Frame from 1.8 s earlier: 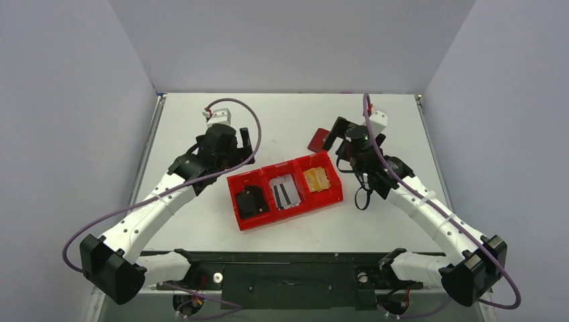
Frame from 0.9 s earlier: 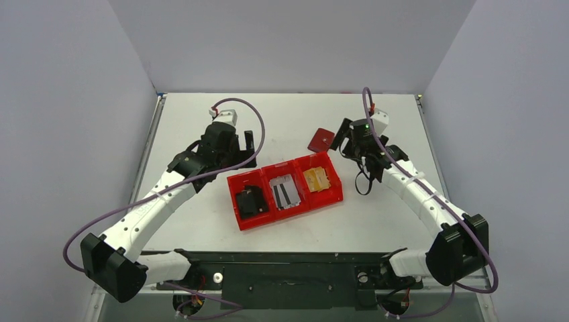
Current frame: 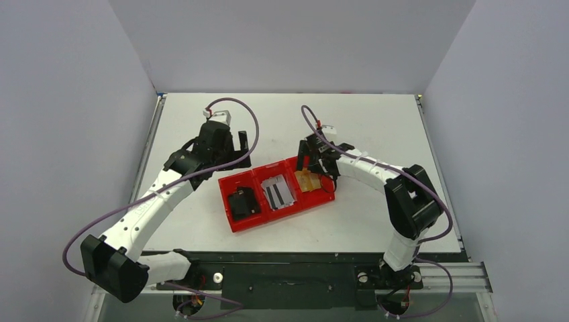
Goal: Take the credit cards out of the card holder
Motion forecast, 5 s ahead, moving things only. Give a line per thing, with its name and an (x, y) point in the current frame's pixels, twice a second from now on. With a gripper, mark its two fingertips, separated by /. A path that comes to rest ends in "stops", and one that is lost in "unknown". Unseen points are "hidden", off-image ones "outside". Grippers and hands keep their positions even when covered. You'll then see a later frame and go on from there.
red three-compartment tray: (277, 193) (249, 197) (221, 196) (212, 194) stops
dark red card holder: hidden (321, 141) (321, 141) (321, 141) (321, 141) (321, 141) (321, 141) (321, 141) (320, 147) (310, 172) (304, 193)
robot's left gripper: (223, 160)/(249, 158) (212, 156)/(239, 151) (197, 134)/(224, 125) (197, 136)/(224, 126) (199, 139)/(226, 129) (205, 149)/(231, 141) (206, 150)/(232, 142) (207, 152)/(232, 143) (210, 156)/(235, 148) (220, 168)/(244, 160) (227, 178)/(251, 170)
robot's right gripper: (300, 166)/(324, 171) (271, 163)/(294, 166) (239, 161)/(261, 165) (231, 154)/(253, 159) (277, 116)/(298, 125) (315, 130)/(333, 137) (321, 132)/(332, 137) (324, 136)/(327, 137) (325, 140)/(325, 140) (313, 166)/(313, 166) (304, 191)/(308, 191)

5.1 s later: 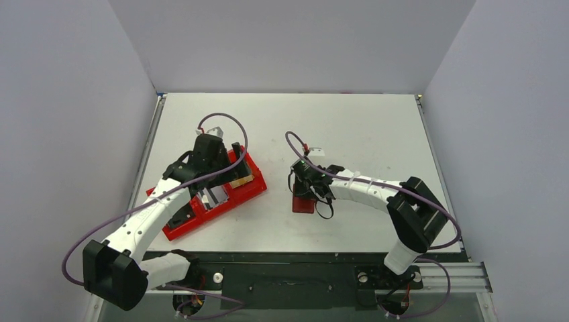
robot's left gripper: (227, 179)/(251, 171) (227, 179)/(250, 172) (227, 179)/(250, 172) (227, 181)/(250, 173) (227, 182)/(251, 174) (244, 190)/(266, 185) (269, 200)/(279, 199) (281, 202)/(286, 202) (283, 202)/(288, 201) (281, 199)/(287, 199) (275, 198)/(282, 197)
robot's right gripper: (300, 192)/(310, 192) (304, 193)/(310, 193) (302, 193)/(307, 193) (302, 196)/(309, 196) (305, 196)/(306, 196) (305, 196)/(305, 196) (298, 195)/(299, 195) (298, 196)/(298, 196) (301, 193)/(301, 193) (313, 188)/(313, 188) (299, 190)/(311, 192)

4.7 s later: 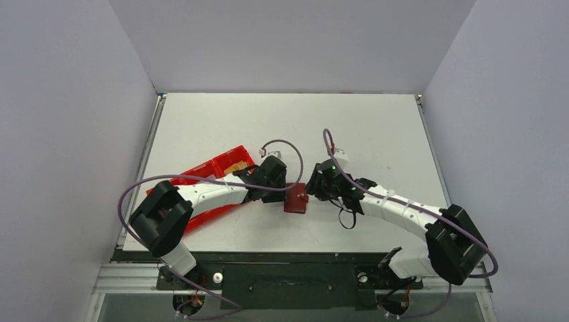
dark red card holder: (296, 198) (297, 198) (299, 198) (301, 198) (306, 200) (313, 202) (316, 201) (305, 196) stops
robot's left gripper: (280, 199)/(287, 199) (270, 196)/(277, 194) (267, 198)/(274, 196) (266, 197)/(273, 196) (267, 198)/(274, 197) (270, 201)/(277, 200) (276, 201)/(283, 200) (283, 198)/(289, 197) (292, 191)/(299, 190) (308, 193)/(314, 192) (309, 190)/(314, 190)
robot's right gripper: (306, 188)/(312, 190) (300, 191)/(312, 192) (300, 195)/(308, 195) (307, 192)/(307, 192) (311, 180)/(311, 180) (327, 180)/(327, 180) (338, 197)/(338, 197) (318, 186)/(318, 186) (320, 179)/(326, 180) (329, 175)/(335, 177) (328, 178)/(334, 180)

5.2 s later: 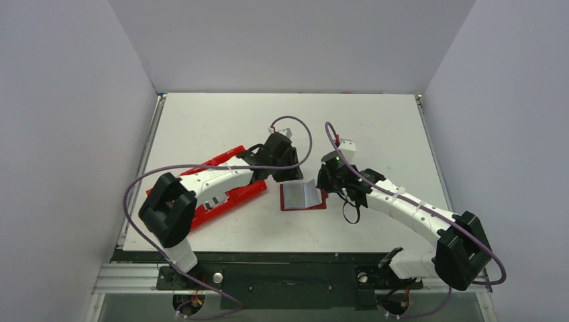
dark red card holder: (303, 197) (303, 197) (303, 197) (303, 197) (302, 197) (297, 197) (294, 197) (293, 197) (293, 197) (289, 195) (288, 195)
robot's left gripper: (296, 178)/(302, 177) (269, 191)/(275, 190) (267, 191)/(274, 190) (266, 191)/(272, 190) (264, 193)/(270, 191) (265, 193)/(271, 191) (268, 197)/(274, 196) stops
robot's right gripper: (319, 181)/(325, 182) (290, 188)/(303, 189) (287, 195)/(302, 195) (285, 197)/(301, 196) (286, 197)/(299, 196) (282, 197)/(294, 197) (280, 196)/(291, 197) (277, 195)/(292, 197) (281, 197)/(293, 197) (286, 194)/(286, 194) (285, 194)/(285, 194)

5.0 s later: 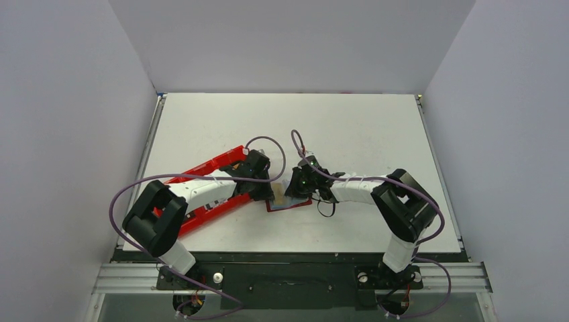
robot's left gripper: (272, 198)/(274, 197) (273, 193)/(276, 193) (272, 188)/(277, 188) (278, 196)/(278, 196) (286, 195)/(286, 195) (287, 195)/(287, 195) (287, 195)/(287, 195) (287, 195)/(287, 195) (286, 195)/(286, 195) (291, 195)/(291, 195) (294, 195)/(294, 195)
robot's right gripper: (285, 194)/(285, 194) (285, 195)/(285, 195) (287, 198)/(287, 198) (290, 199)/(290, 199) (289, 199)/(291, 199) (295, 192)/(297, 193) (294, 202)/(294, 202) (295, 199)/(295, 199) (296, 198)/(296, 198) (296, 198)/(296, 198) (300, 193)/(302, 193)

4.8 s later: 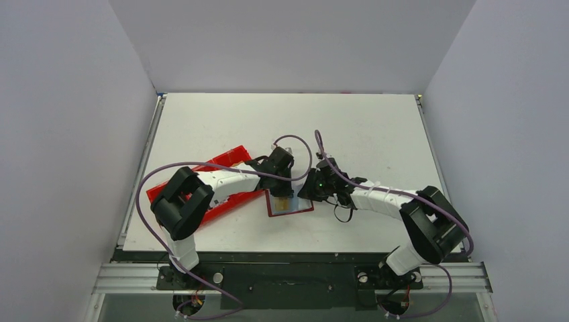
robot's left gripper: (293, 196)/(293, 196) (298, 192)/(298, 192) (303, 190)/(303, 190) (305, 191)/(305, 191) (309, 176)/(311, 176) (274, 160)/(277, 159) (266, 185)/(268, 185) (275, 195)/(276, 195) stops
robot's right gripper: (299, 195)/(300, 195) (298, 198)/(301, 198) (297, 198)/(301, 198) (291, 202)/(293, 202) (292, 197)/(295, 197) (282, 196)/(287, 196) stops

